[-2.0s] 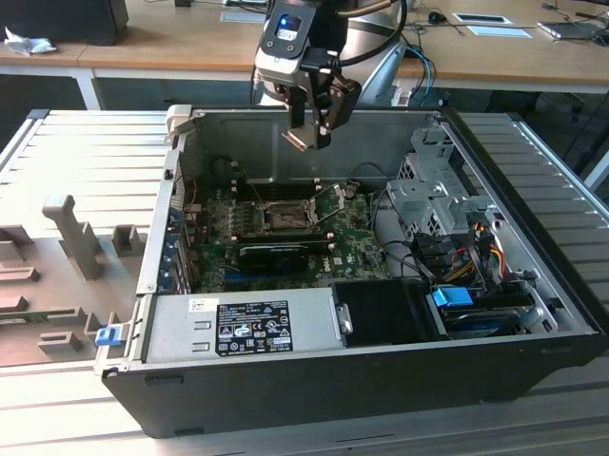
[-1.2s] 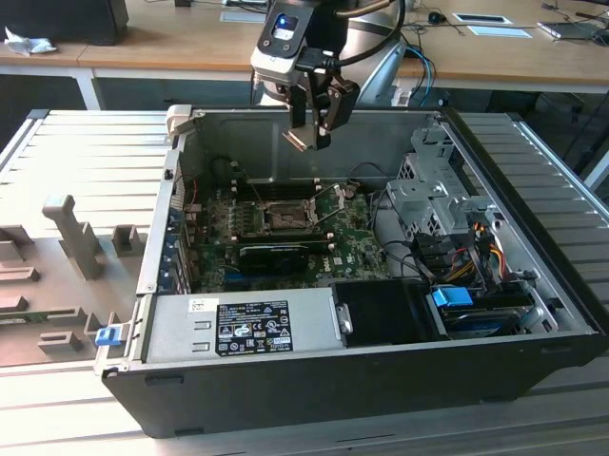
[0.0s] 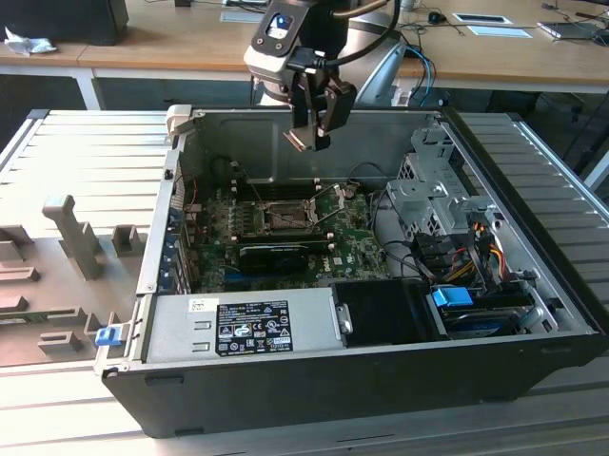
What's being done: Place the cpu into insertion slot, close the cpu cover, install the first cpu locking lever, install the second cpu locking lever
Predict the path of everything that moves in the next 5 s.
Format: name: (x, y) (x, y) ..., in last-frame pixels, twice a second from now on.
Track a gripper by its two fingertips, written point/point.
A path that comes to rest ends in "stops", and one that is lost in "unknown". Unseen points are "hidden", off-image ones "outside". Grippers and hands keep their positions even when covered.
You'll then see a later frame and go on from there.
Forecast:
silver CPU chip: (306, 138) (306, 138) (306, 138) (307, 138) (307, 138) (307, 139) (308, 140) (310, 143) (310, 147) (309, 150) (308, 153)
gripper: (319, 150)/(302, 132) (319, 150)/(303, 132) (319, 150)/(303, 132) (319, 151)/(304, 132) (318, 151)/(305, 132) (318, 152)/(306, 133) (317, 153)/(307, 134) (315, 156)/(310, 137) (314, 161)/(310, 141) (313, 165)/(309, 145) (313, 168)/(308, 148)

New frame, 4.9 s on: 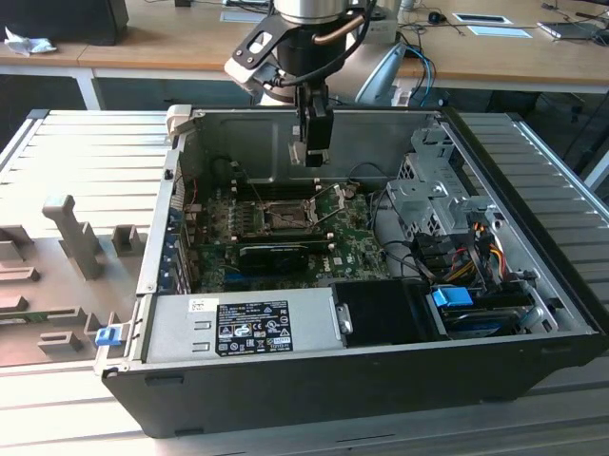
silver CPU chip: (308, 153) (308, 155) (308, 157) (307, 159) (307, 162) (307, 163) (307, 165) (307, 167) (307, 168) stops
gripper: (313, 167)/(308, 147) (313, 169)/(308, 149) (313, 171)/(308, 151) (313, 173)/(308, 153) (312, 175)/(308, 155) (312, 177)/(307, 157) (312, 180)/(307, 160) (312, 181)/(307, 161) stops

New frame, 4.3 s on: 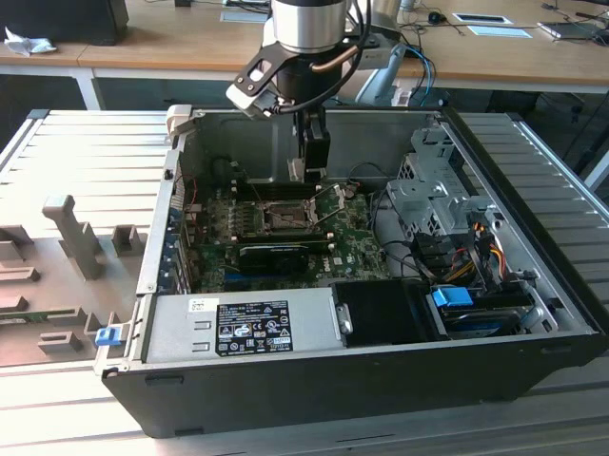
silver CPU chip: (306, 169) (306, 171) (306, 173) (305, 176) (300, 183) (297, 188) (295, 190) (293, 194) (291, 197) (289, 201) (287, 204)
gripper: (311, 183)/(307, 163) (311, 185)/(307, 165) (311, 187)/(306, 167) (310, 190)/(306, 170) (304, 199)/(300, 178) (302, 201)/(298, 181) (299, 204)/(295, 184) (298, 210)/(295, 190) (297, 213)/(293, 193) (292, 214)/(289, 195) (291, 219)/(288, 200)

